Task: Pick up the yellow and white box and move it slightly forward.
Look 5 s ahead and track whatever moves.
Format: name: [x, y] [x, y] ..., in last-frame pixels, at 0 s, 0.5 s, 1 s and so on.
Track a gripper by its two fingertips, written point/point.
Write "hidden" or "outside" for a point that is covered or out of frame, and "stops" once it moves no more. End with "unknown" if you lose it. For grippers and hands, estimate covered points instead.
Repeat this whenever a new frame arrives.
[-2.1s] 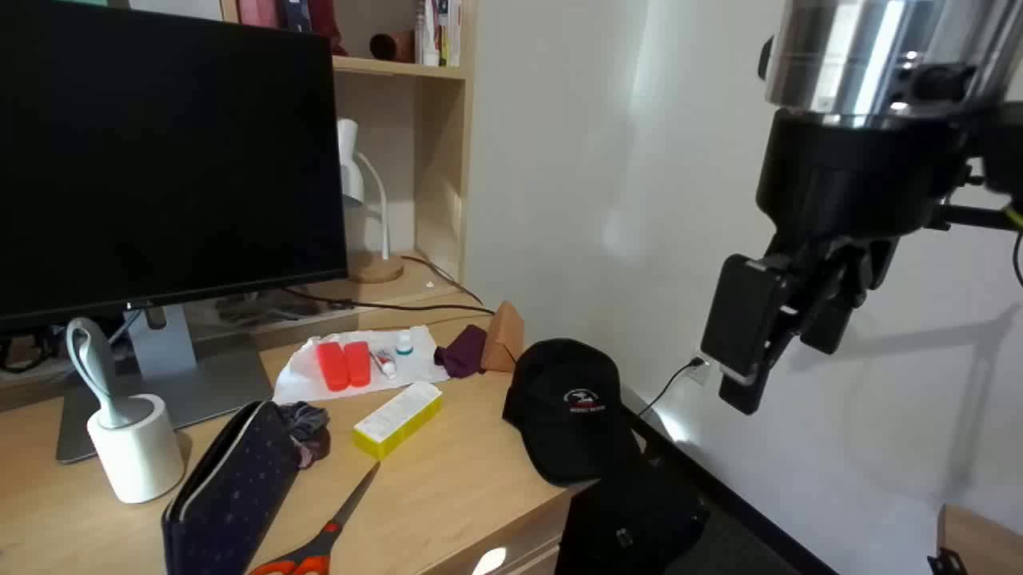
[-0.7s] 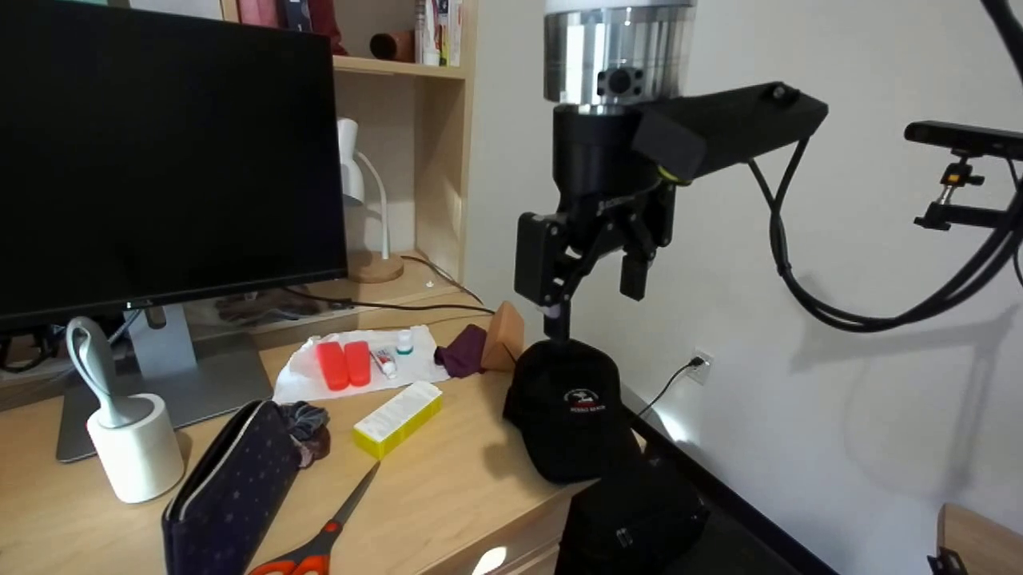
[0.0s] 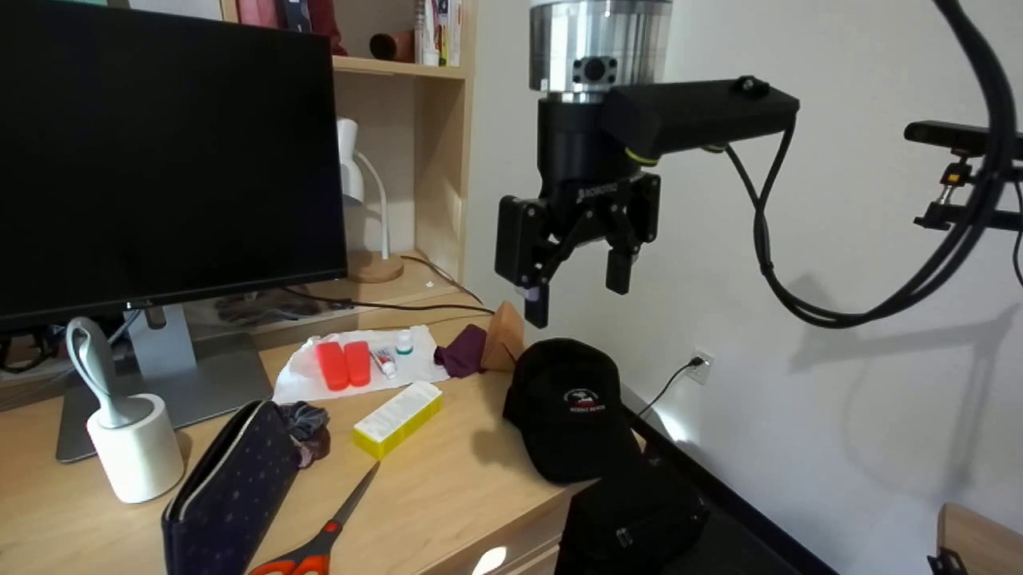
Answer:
gripper: [615, 291]/[540, 321] [527, 298]/[448, 311] [475, 338]/[397, 350] [468, 335]/[391, 345] [437, 358]/[370, 348] [417, 395]/[361, 382] [409, 417]/[358, 404] [405, 417]/[358, 399] [396, 408]/[352, 387] [399, 413]/[355, 393] [409, 421]/[366, 402]

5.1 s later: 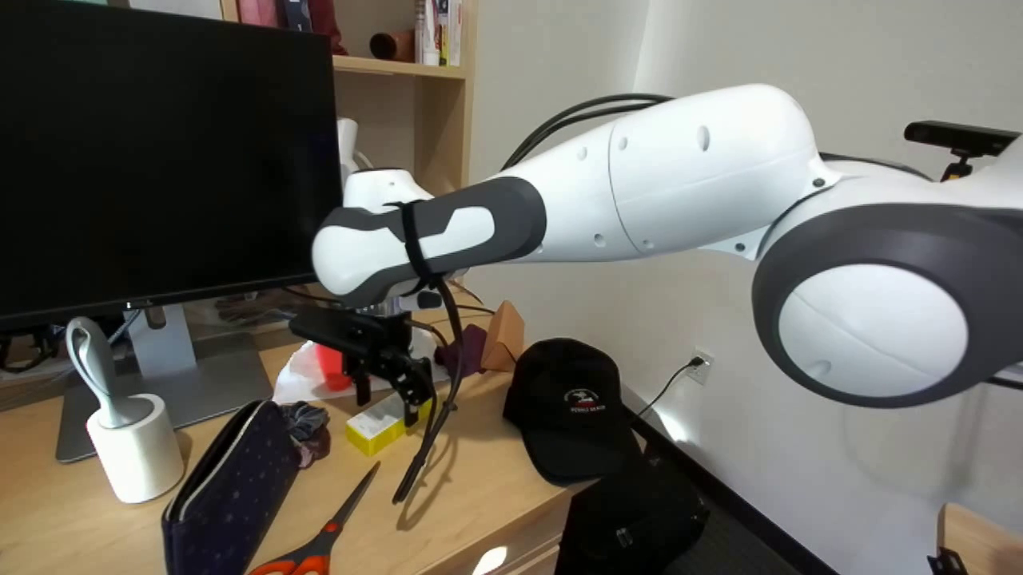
yellow and white box: [392, 417] [399, 396] [407, 375] [414, 355] [420, 337] [439, 314] [455, 298] [460, 310] [469, 332] [477, 333] [481, 345]
gripper: [411, 422]/[368, 403] [412, 430]/[382, 417] [412, 419]/[389, 408] [427, 369]/[405, 357] [429, 356]/[406, 344] [447, 328]/[426, 316] [467, 312]/[446, 302] [474, 321]/[454, 311] [482, 345]/[461, 336] [496, 343]/[473, 336] [508, 341]/[469, 333]

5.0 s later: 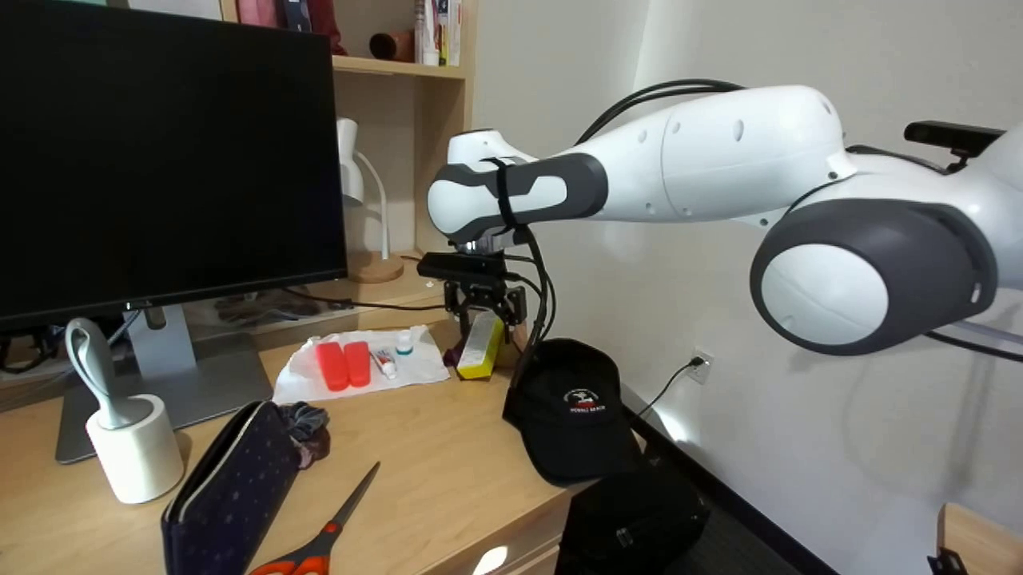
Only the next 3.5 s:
gripper: [508, 341]/[469, 333] [486, 317]/[443, 305] [462, 277]/[417, 262] [473, 251]/[427, 233] [517, 249]/[466, 241] [548, 260]/[497, 263] [552, 281]/[498, 284] [594, 286]/[537, 285]

